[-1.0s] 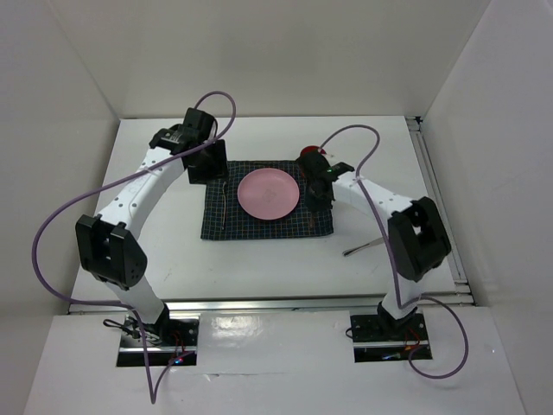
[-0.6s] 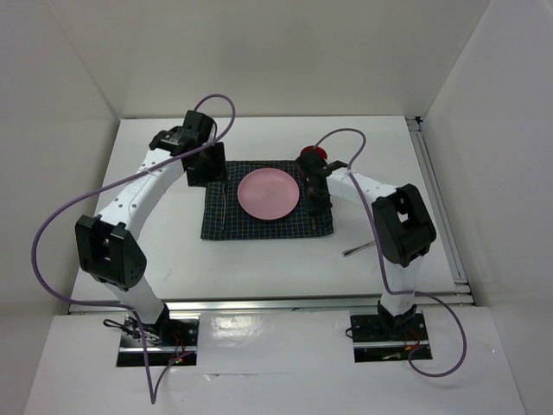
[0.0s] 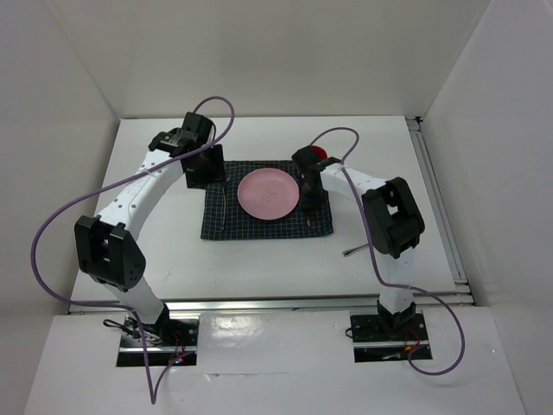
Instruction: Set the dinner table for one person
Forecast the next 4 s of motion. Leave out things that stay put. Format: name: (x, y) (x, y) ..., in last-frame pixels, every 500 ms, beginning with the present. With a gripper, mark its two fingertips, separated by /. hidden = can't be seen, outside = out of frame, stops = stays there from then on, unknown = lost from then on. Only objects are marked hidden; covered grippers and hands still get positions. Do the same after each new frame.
silver table knife: (368, 245) (368, 245) (368, 245) (368, 244) (365, 236) (343, 212) (323, 204) stops
robot's right gripper: (305, 210)/(310, 210) (322, 205)/(345, 209) (357, 237)/(374, 251) (358, 245)/(365, 251) (359, 244)/(362, 245) (345, 215)/(347, 215) (316, 211)/(318, 211) (316, 210)/(322, 210) (363, 183)/(391, 197)

